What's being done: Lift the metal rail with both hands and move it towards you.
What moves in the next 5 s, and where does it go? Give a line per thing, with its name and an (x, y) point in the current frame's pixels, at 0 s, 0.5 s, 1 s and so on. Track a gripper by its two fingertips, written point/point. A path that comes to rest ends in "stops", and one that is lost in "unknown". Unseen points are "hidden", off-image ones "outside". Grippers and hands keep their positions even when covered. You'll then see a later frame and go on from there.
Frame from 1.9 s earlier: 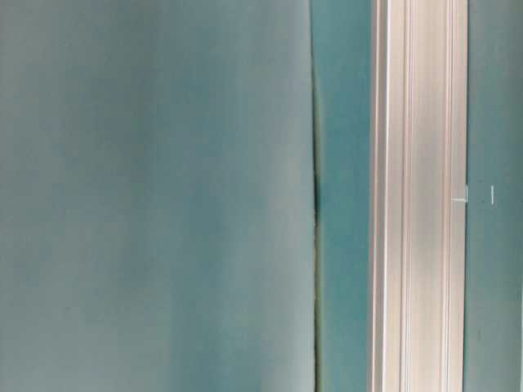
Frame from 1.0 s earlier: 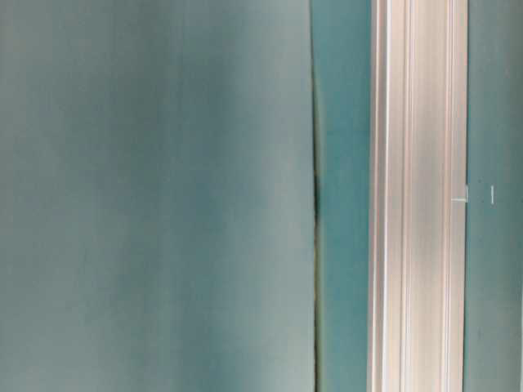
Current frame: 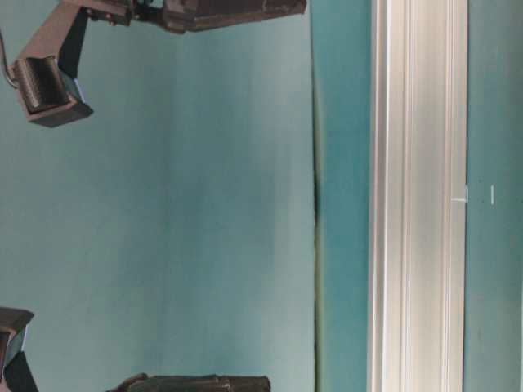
silver metal rail: (418, 197) (418, 197) (418, 197) (418, 197) (418, 197) (418, 197) (418, 197) (412, 199) (280, 196) (108, 189) hidden
left gripper: (267, 381)/(270, 389) (277, 381)/(280, 389) (306, 377)/(310, 383) (350, 372)/(360, 377) (400, 372)/(442, 390) (412, 373)/(459, 390) (423, 379)/(455, 388) (414, 381)/(443, 390) (319, 384)/(342, 390) outside outside
right gripper: (304, 10)/(306, 3) (310, 19)/(313, 13) (328, 23)/(331, 17) (358, 21)/(365, 15) (405, 10)/(432, 0) (415, 11)/(449, 0) (423, 2)/(449, 0) (417, 3)/(446, 0) (329, 2)/(351, 0) outside outside

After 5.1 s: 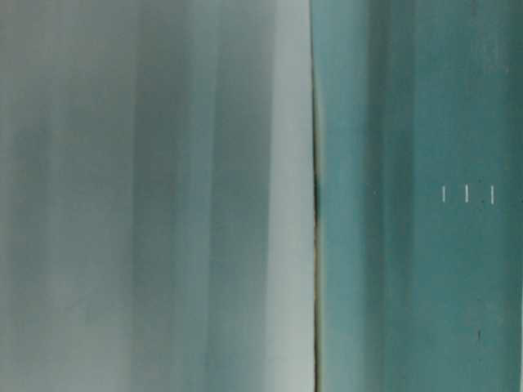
silver metal rail: hidden hidden (8, 186) (217, 191) (336, 194) (395, 195) (440, 196) (458, 197) (462, 198) stops

